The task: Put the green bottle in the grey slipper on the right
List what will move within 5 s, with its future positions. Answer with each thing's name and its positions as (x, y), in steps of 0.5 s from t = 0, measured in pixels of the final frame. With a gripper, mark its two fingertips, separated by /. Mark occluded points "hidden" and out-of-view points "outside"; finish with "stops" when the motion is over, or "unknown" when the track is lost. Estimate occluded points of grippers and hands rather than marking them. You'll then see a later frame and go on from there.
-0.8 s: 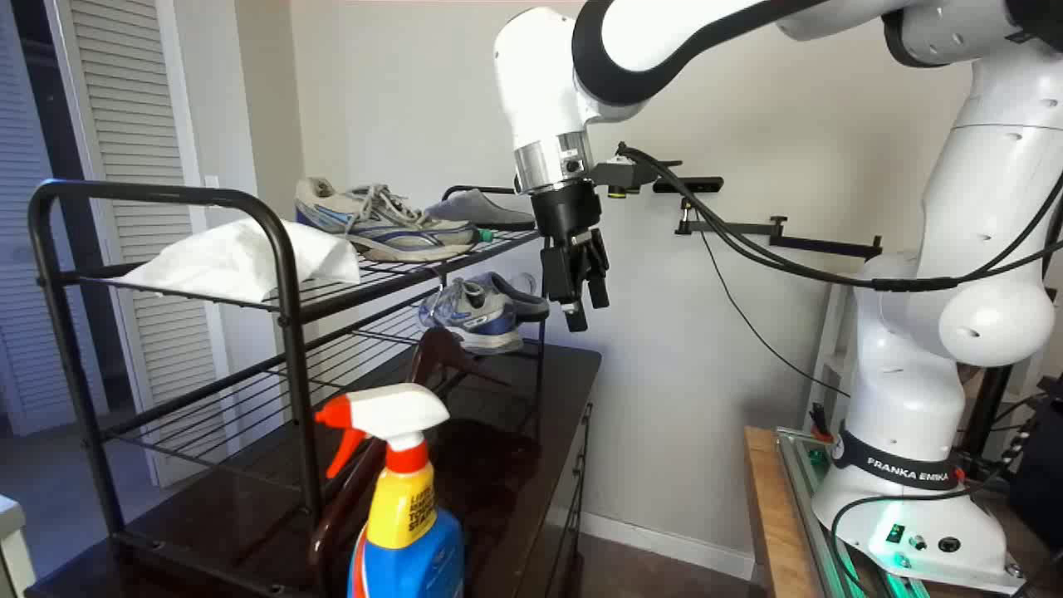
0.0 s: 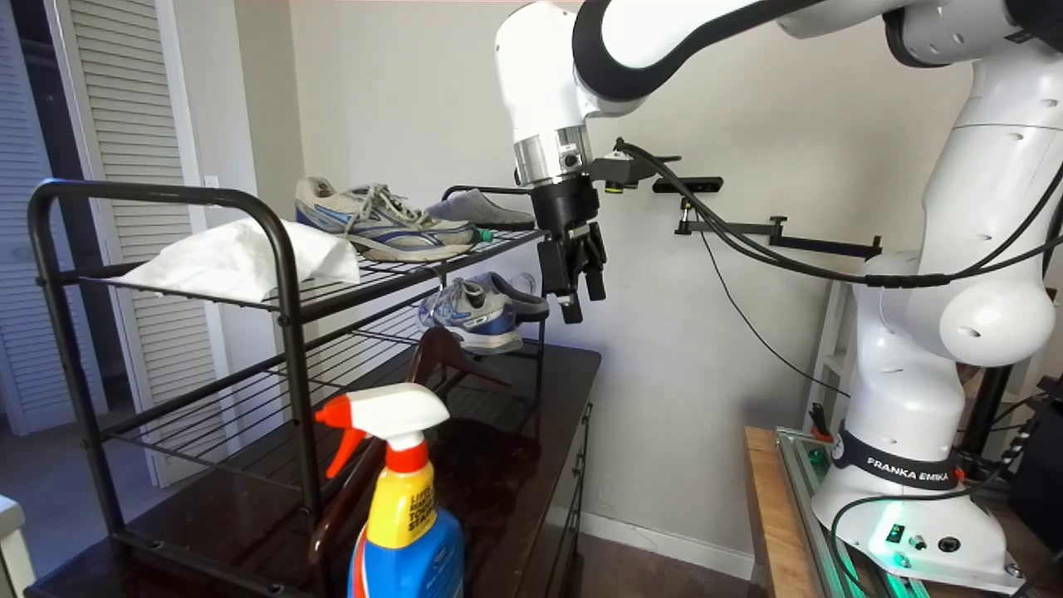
gripper: (596, 300)/(573, 322) (569, 171)/(541, 181) (539, 102)/(514, 106) (536, 75)/(509, 71) (530, 68)/(502, 61) (510, 102)/(484, 100) (500, 154)/(479, 156) (496, 187)/(475, 191) (490, 195)/(472, 199) (487, 200)/(471, 204) (483, 216)/(470, 222)

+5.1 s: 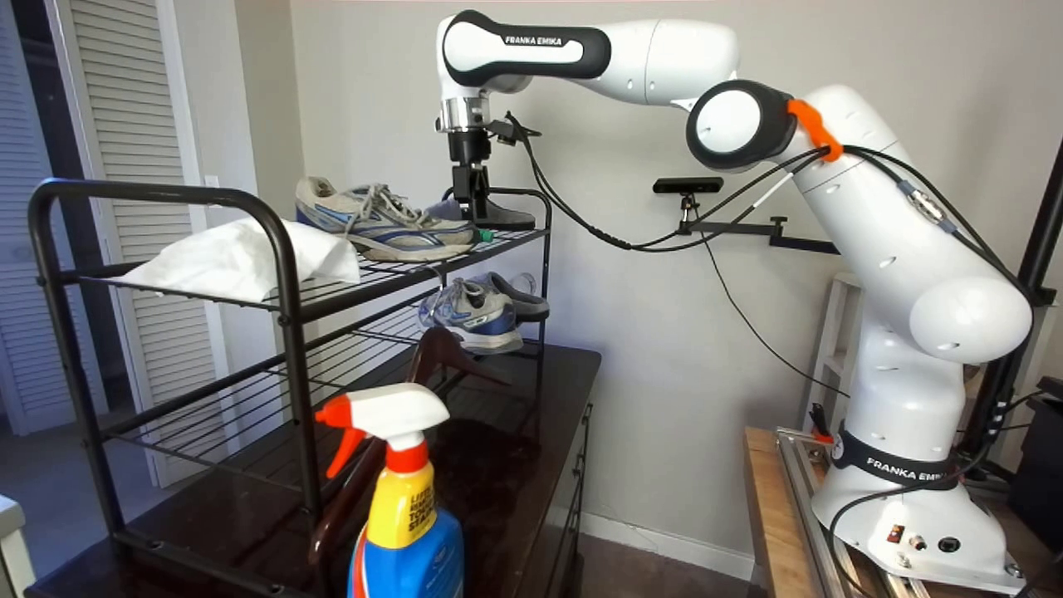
small green bottle: (470, 234) (470, 234) (472, 232) (489, 215) (525, 202) (551, 193) (537, 196) (523, 194) (514, 197) (515, 206) (513, 213)
gripper: (483, 218)/(470, 224) (482, 231)/(472, 236) (482, 235)/(475, 238) (502, 216)/(495, 218) (544, 184)/(536, 185) (566, 194)/(557, 198) (555, 198)/(547, 202) (528, 190)/(523, 196) (527, 196)/(524, 203) (523, 204)/(520, 212) (516, 207)/(511, 218)

